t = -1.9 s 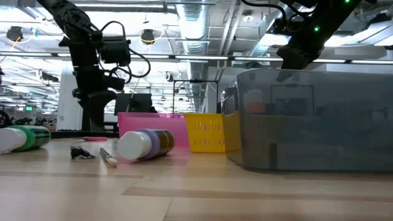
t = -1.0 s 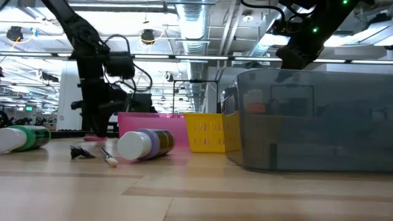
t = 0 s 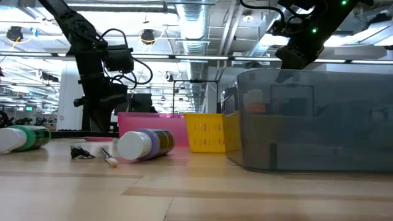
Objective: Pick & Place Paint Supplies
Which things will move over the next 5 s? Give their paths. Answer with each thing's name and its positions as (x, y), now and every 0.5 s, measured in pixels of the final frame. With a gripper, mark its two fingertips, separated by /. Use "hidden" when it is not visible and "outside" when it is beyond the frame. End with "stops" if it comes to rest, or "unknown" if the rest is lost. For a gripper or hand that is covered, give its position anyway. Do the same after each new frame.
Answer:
pink-handled scissors: (94, 139) (92, 139) (91, 136) (91, 131) (91, 126) (100, 110) (111, 91) (115, 80) (120, 63) (124, 60) (127, 57)
robot's left gripper: (105, 131)/(107, 132) (99, 140)/(101, 141) (97, 143)/(97, 143) (97, 137)/(97, 137) (104, 125)/(104, 125) (110, 111)/(110, 111) (123, 83)/(123, 83) (124, 72)/(124, 72) (128, 44)/(128, 44) (131, 47)/(131, 47) (133, 43)/(133, 43)
robot's right gripper: (278, 81)/(283, 78) (278, 82)/(282, 78) (277, 81)/(282, 78) (277, 81)/(282, 78) (277, 81)/(282, 78) (277, 81)/(282, 78) (276, 80)/(280, 77) (225, 34)/(225, 32) (183, 40)/(182, 35) (156, 43)/(153, 38) (151, 40)/(147, 35)

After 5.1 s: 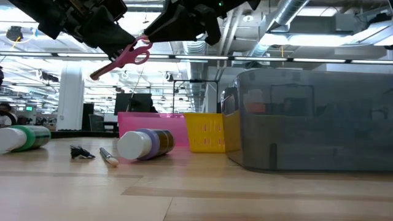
pink-handled scissors: (127, 56) (128, 53) (130, 49) (129, 47) (132, 54) (146, 70) (160, 54) (220, 12) (262, 28) (312, 53) (329, 82)
robot's left gripper: (134, 41)/(134, 41) (136, 32)/(135, 32) (136, 32)/(136, 32) (136, 30)/(136, 30) (140, 30)/(135, 24) (136, 31)/(131, 25) (147, 11)/(146, 8) (148, 10)/(149, 8) (148, 15)/(149, 13) (148, 19)/(149, 17) (148, 19)/(149, 18)
robot's right gripper: (150, 39)/(147, 34) (148, 35)/(145, 30) (147, 34)/(144, 30) (147, 35)/(146, 35) (150, 41)/(150, 41) (160, 57)/(160, 57) (172, 51)/(172, 51) outside (269, 26)/(269, 27) (320, 35)/(320, 37) (343, 79)/(343, 81)

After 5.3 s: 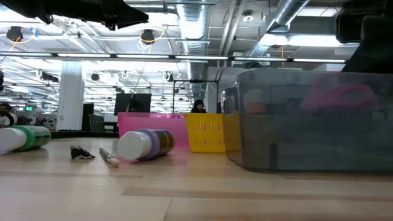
pink-handled scissors: (333, 100) (338, 115) (353, 157) stops
robot's left gripper: (148, 19)/(149, 18) (148, 20)/(149, 19) (148, 21)/(149, 19) (148, 22)/(148, 21) (147, 12)/(148, 11) (148, 15)/(149, 12) (148, 0)/outside (148, 0)/outside (154, 4)/outside stops
robot's right gripper: (340, 85)/(340, 86) (341, 85)/(341, 90) (331, 65)/(331, 80) outside outside outside outside outside outside outside outside

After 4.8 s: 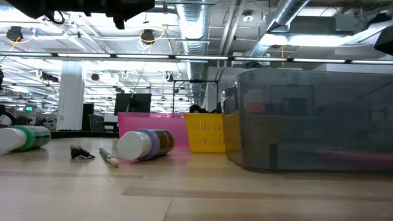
thin dark paintbrush: hidden hidden hidden hidden hidden (286, 13) (204, 35) (190, 73) (176, 105) hidden hidden
robot's left gripper: (155, 3)/outside (154, 3)/outside (155, 1)/outside (155, 1)/outside (155, 8)/(154, 3) (153, 24)/(153, 20) (141, 53)/(141, 52) (132, 57)/(133, 57) (136, 45)/(137, 45) (135, 50)/(136, 50) (135, 51)/(136, 51)
robot's right gripper: outside outside outside outside outside outside (168, 5)/(168, 5) (176, 59)/(176, 59) (156, 97)/(156, 97) (158, 117)/(158, 117) (159, 119)/(159, 119)

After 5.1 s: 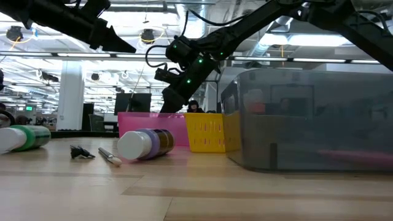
robot's left gripper: (135, 51)/(136, 51) (135, 51)/(136, 51) (135, 51)/(136, 51) (135, 51)/(136, 51) (135, 51)/(136, 51) (136, 46)/(137, 45) (138, 40)/(138, 40) (139, 36)/(140, 35) stops
robot's right gripper: (158, 119)/(158, 119) (158, 119)/(160, 119) (164, 90)/(165, 91) (193, 69)/(193, 72) (231, 21)/(231, 25) (280, 13)/(279, 19) (272, 71)/(277, 74) (253, 108)/(258, 111) (255, 139)/(261, 140) (255, 147)/(261, 147) (294, 142)/(300, 140)

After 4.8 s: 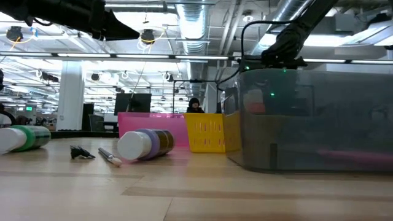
teal clip: hidden hidden hidden hidden hidden hidden hidden (283, 130) (275, 109) (273, 78) (281, 38)
robot's right gripper: (275, 146)/(280, 145) (294, 133)/(300, 131) (273, 125)/(280, 125) (276, 139)/(283, 139) (284, 146)/(291, 146) (283, 147)/(286, 147) (275, 146)/(276, 146) (274, 127)/(274, 127) (268, 92)/(268, 92) (268, 69)/(268, 69) (277, 28)/(277, 28)

